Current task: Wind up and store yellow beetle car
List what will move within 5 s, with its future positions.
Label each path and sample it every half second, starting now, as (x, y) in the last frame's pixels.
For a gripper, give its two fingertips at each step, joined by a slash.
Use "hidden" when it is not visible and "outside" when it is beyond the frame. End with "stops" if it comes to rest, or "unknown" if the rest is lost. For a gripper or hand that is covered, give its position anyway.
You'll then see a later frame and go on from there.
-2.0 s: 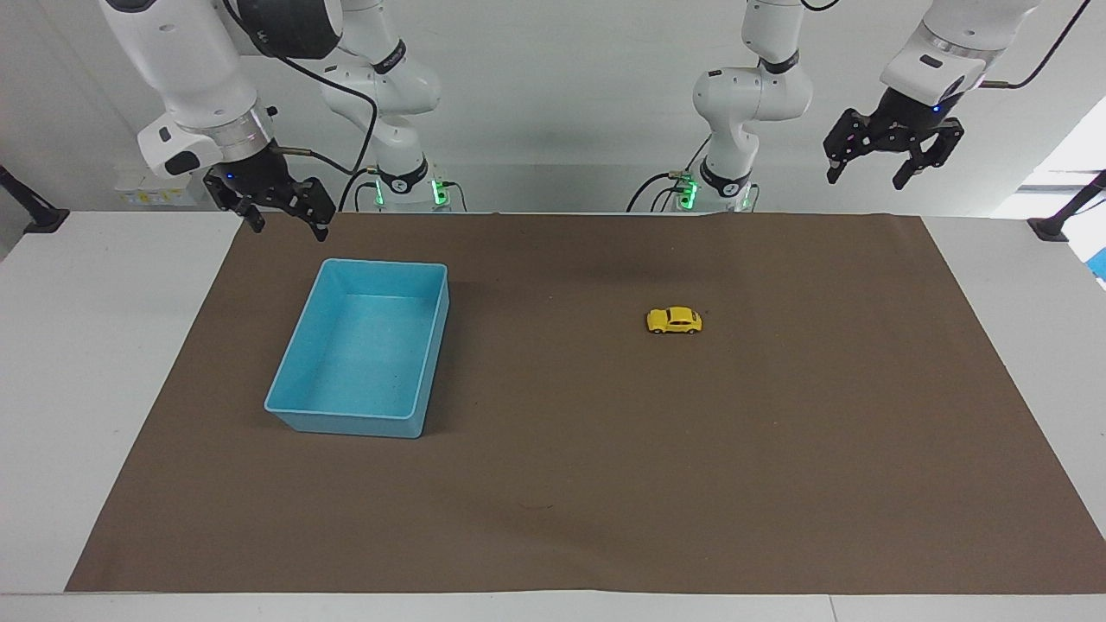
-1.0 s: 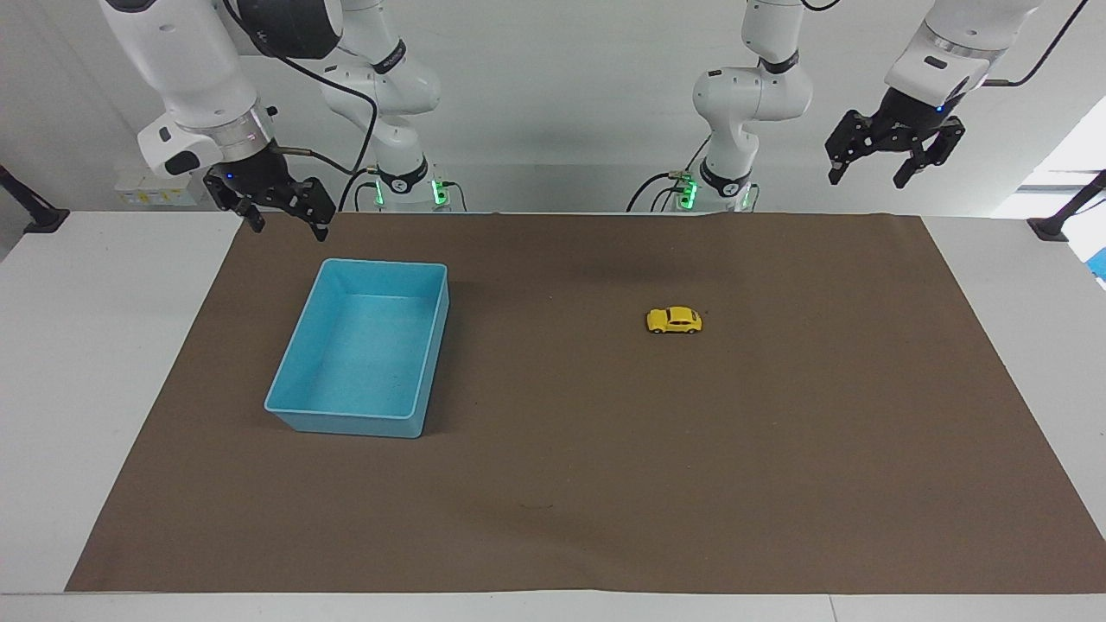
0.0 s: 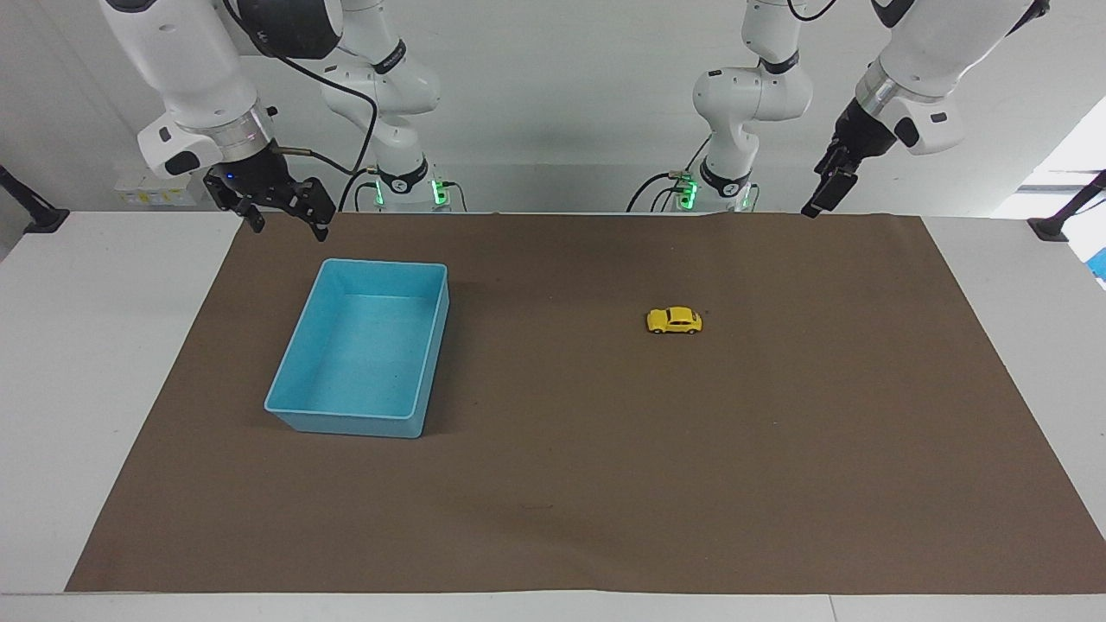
yellow beetle toy car: (674, 320) (674, 320) (674, 320) (674, 320) (674, 320) (674, 320) (674, 321) (700, 326) (725, 331) (731, 333) (716, 337)
robot's left gripper: (811, 212)/(822, 174) (744, 271)/(739, 230) (712, 311)/(699, 272) (700, 337)/(685, 300) (684, 334)/(671, 298) (685, 334)/(672, 299) (680, 327)/(675, 312) (704, 332)/(699, 316) (734, 337)/(729, 322) (739, 339)/(733, 323) (743, 343)/(734, 325)

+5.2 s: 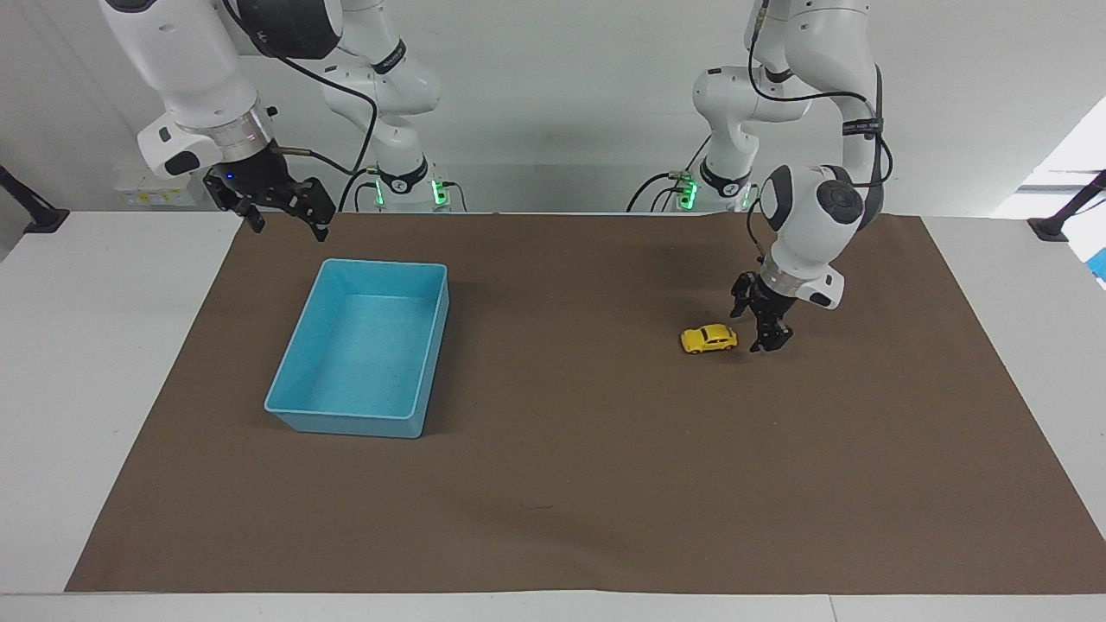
yellow beetle toy car: (709, 339) (590, 355) (467, 375) stops
robot's left gripper: (755, 349)/(737, 319) (776, 347)/(752, 307) (797, 349)/(771, 309) (804, 338)/(794, 298) (808, 316)/(824, 285) (814, 296)/(853, 279) (824, 270)/(877, 269) (853, 232)/(909, 233) (853, 215)/(911, 217) (850, 209)/(908, 211) (844, 204)/(902, 206)
robot's right gripper: (262, 227)/(321, 236) (262, 227)/(321, 236) (262, 227)/(321, 236) (262, 227)/(321, 236) (239, 225)/(296, 237) (247, 226)/(305, 236) (259, 234)/(318, 240) (313, 281)/(370, 288) (356, 299)/(400, 324) (405, 316)/(429, 354) (449, 343)/(455, 385)

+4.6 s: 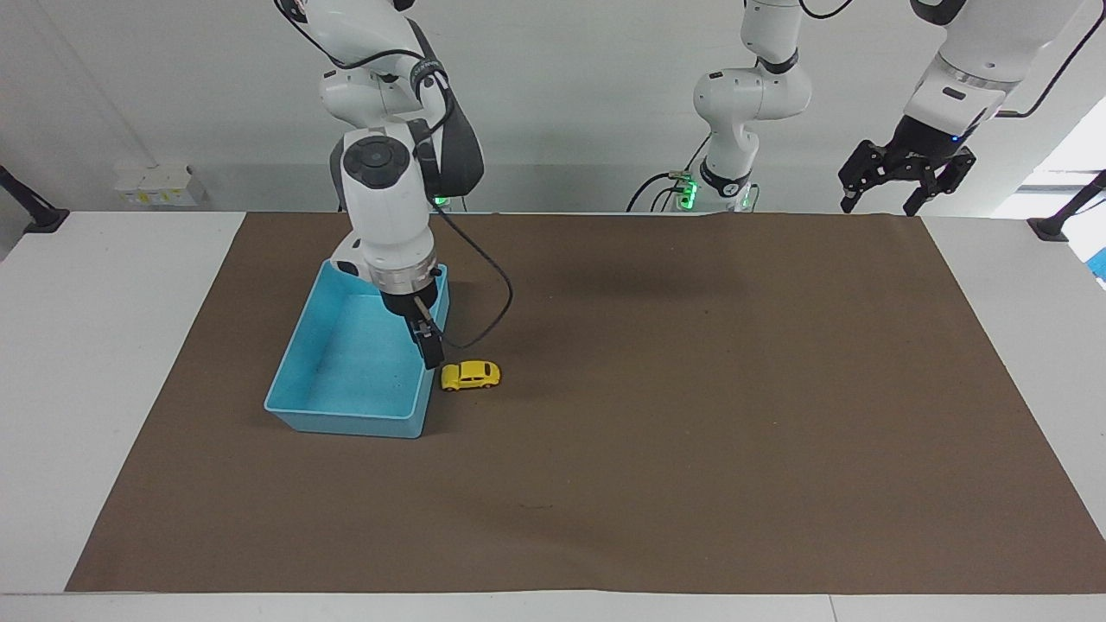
yellow beetle toy car: (470, 375) (470, 375) (467, 375) (465, 375) (465, 375) (466, 374) (477, 364) (452, 332) (420, 322) (387, 323) (374, 331)
robot's left gripper: (850, 208)/(908, 210) (842, 201)/(900, 203) (835, 201)/(892, 204) (835, 231)/(892, 232) (841, 234)/(899, 234) (854, 228)/(912, 227) stops
robot's right gripper: (413, 324)/(432, 364) (459, 349)/(461, 391) (463, 370)/(456, 411) (468, 359)/(466, 400) (474, 348)/(474, 388) (464, 365)/(463, 384) (477, 357)/(478, 376) (451, 320)/(460, 339) (417, 310)/(434, 325) (380, 312)/(402, 321) (361, 321)/(384, 325)

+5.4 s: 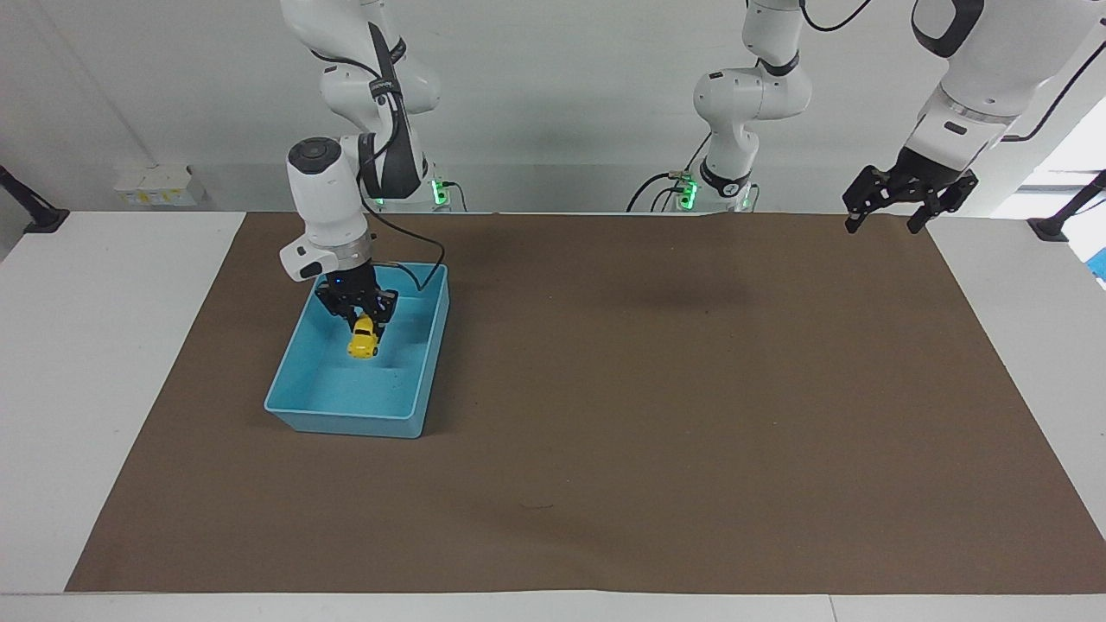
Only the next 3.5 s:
robot's right gripper: (357, 330)/(379, 333) (368, 330)/(388, 333) (351, 323)/(396, 329) (314, 303)/(365, 309) (280, 250)/(336, 259) (258, 191)/(319, 201) (249, 197)/(309, 208) (248, 197)/(308, 208)

